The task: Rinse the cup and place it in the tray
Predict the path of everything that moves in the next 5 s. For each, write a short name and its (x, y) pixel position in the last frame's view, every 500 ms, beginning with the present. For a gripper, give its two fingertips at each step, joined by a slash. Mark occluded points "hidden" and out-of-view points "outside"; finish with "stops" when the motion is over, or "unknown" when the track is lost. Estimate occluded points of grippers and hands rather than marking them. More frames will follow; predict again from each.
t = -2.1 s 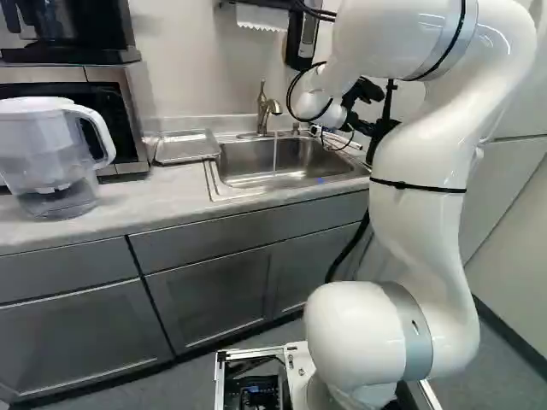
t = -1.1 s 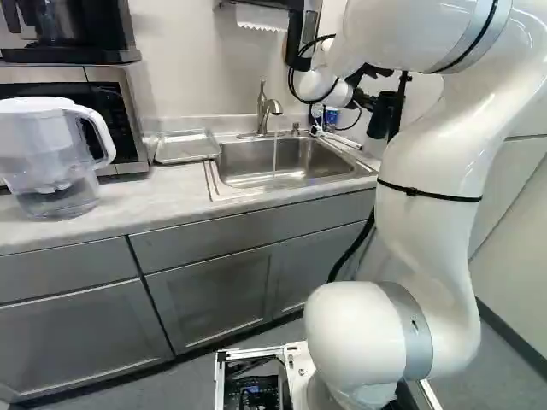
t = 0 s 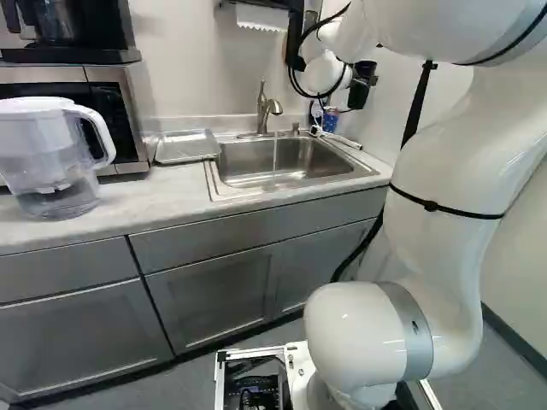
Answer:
dark cup: (362, 85) (346, 88) (333, 93) (322, 96) (316, 97) (314, 97) (311, 97) (308, 97) (307, 97) (305, 104) (304, 112)
black robot gripper: (352, 79)/(376, 80) (336, 81)/(361, 82) (322, 86)/(346, 87) (311, 90)/(335, 91) (306, 91)/(329, 92) (304, 90)/(327, 92) (301, 90)/(324, 91) (298, 90)/(321, 91) (297, 90)/(320, 91) (295, 97)/(318, 98) (294, 105)/(317, 107)

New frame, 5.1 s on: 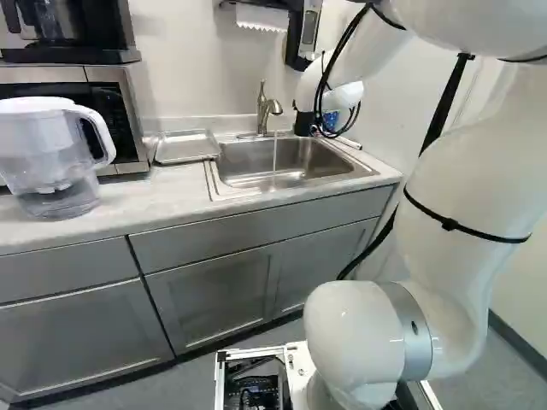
dark cup: (304, 114) (302, 122) (300, 129) (297, 133) (294, 133) (290, 137) (286, 142) (278, 143) stops
black robot gripper: (294, 107)/(317, 108) (292, 115)/(315, 117) (290, 122)/(313, 124) (287, 126)/(310, 128) (283, 126)/(306, 128) (280, 130)/(302, 132) (276, 135)/(298, 137) (268, 135)/(290, 137) stops

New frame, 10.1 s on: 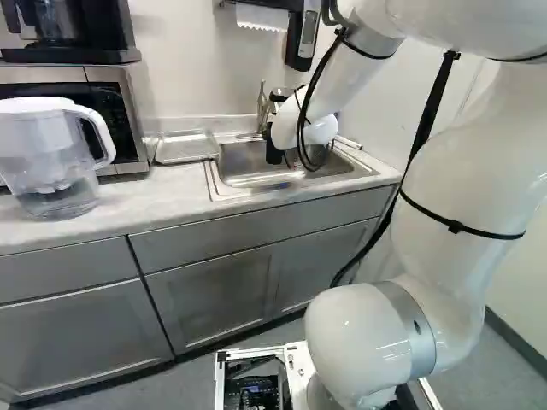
dark cup: (275, 143) (265, 142) (255, 141) (244, 132) (235, 123) (225, 117) (220, 114) (218, 113) (215, 113) (212, 112) (210, 110)
black robot gripper: (264, 135)/(286, 137) (253, 134)/(276, 135) (243, 133)/(266, 134) (232, 125)/(256, 125) (222, 114)/(246, 114) (212, 108)/(237, 108) (208, 104)/(232, 105) (208, 100)/(232, 107) (209, 96)/(230, 110) (211, 93)/(228, 113) (214, 91)/(225, 115)

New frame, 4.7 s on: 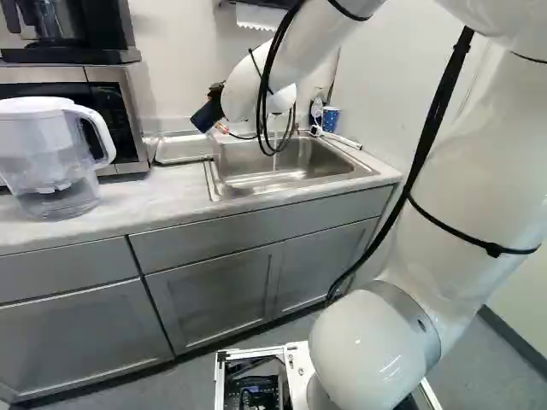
dark cup: (211, 112) (209, 109) (209, 107) (209, 104) (209, 101) (209, 99) (209, 100) (209, 103) (209, 105) (210, 108) (211, 110)
black robot gripper: (212, 91)/(227, 114) (215, 91)/(223, 116) (215, 91)/(219, 118) (217, 91)/(214, 118) (219, 91)/(212, 116) (220, 91)/(210, 114) (220, 91)/(211, 115) (218, 91)/(213, 117) (216, 92)/(216, 117) (214, 92)/(221, 115) (212, 92)/(225, 114)

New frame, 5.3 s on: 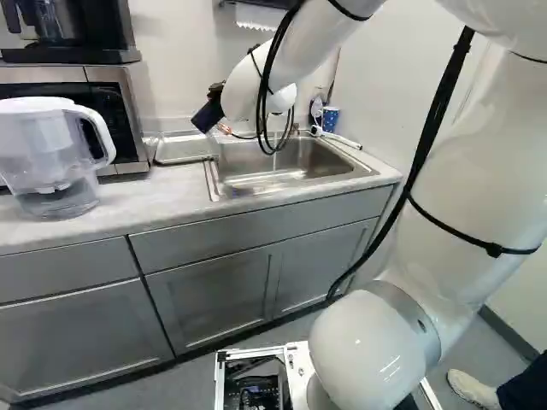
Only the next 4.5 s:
dark cup: (212, 112) (215, 113) (217, 113) (220, 114) (218, 113) (210, 112) (203, 116) (199, 122) (195, 128) (193, 130)
black robot gripper: (211, 92)/(227, 113) (210, 96)/(229, 110) (208, 99)/(231, 108) (207, 102)/(232, 105) (205, 103)/(230, 104) (197, 102)/(222, 102) (189, 107)/(215, 107) (185, 113)/(211, 112) (181, 118)/(207, 117) (175, 121)/(209, 119)

